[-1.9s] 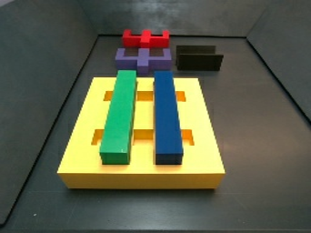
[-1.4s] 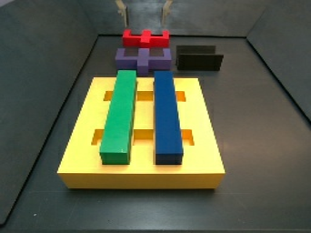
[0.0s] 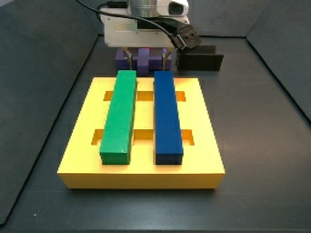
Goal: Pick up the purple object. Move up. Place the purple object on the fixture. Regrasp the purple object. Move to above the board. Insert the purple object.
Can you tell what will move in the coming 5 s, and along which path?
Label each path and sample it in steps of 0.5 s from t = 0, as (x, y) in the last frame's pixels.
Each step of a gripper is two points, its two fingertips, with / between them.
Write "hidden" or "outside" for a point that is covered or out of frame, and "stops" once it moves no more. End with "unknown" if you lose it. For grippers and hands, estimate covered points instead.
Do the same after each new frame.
purple cross-shaped pronged block: (143, 61) (145, 60) (146, 60) (146, 59) (146, 53) (149, 41) (161, 31) (181, 17) (190, 23) (198, 29) (201, 38)
robot gripper: (131, 70)/(163, 70) (135, 69)/(159, 69) (139, 69)/(154, 69) (139, 69)/(153, 69) (139, 62)/(153, 62) (141, 50)/(156, 50) (154, 37)/(170, 38) (173, 18)/(190, 19) (183, 22)/(200, 23) (193, 26)/(209, 27) (196, 35)/(211, 35)

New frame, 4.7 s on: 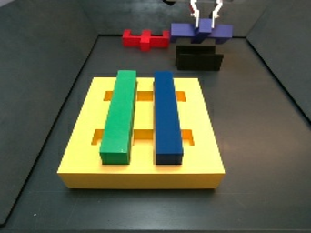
purple cross-shaped pronged block: (202, 31) (200, 42) (200, 48) stops
robot gripper: (197, 27)/(213, 28) (195, 39)/(210, 40) (189, 44)/(215, 44) (186, 42)/(219, 43) (186, 40)/(220, 40) (187, 38)/(220, 37) (190, 37)/(224, 36) (193, 40)/(226, 38) (190, 44)/(224, 42) (187, 47)/(222, 47) (184, 48)/(220, 48)

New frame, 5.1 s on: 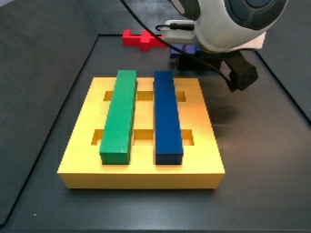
purple cross-shaped pronged block: (200, 49) (200, 49) (198, 47) (200, 40) (201, 34) (202, 27) hidden hidden hidden hidden hidden
robot gripper: (184, 48)/(220, 48) (183, 50)/(219, 50) (192, 49)/(208, 49) (193, 42)/(209, 42) (195, 35)/(211, 36) (196, 28)/(212, 29) outside outside outside outside outside

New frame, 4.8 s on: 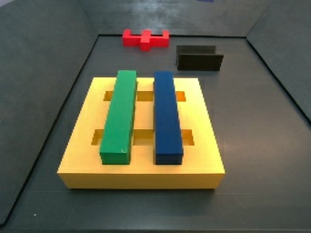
purple cross-shaped pronged block: hidden hidden hidden (142, 92) (145, 98) (141, 99) (140, 105) (140, 111) (140, 117) stops
robot gripper: outside outside outside (127, 85)/(159, 83) (130, 90)/(162, 88) (125, 91)/(157, 90) (124, 96)/(155, 96) (125, 102)/(155, 102) (125, 107)/(155, 107) stops

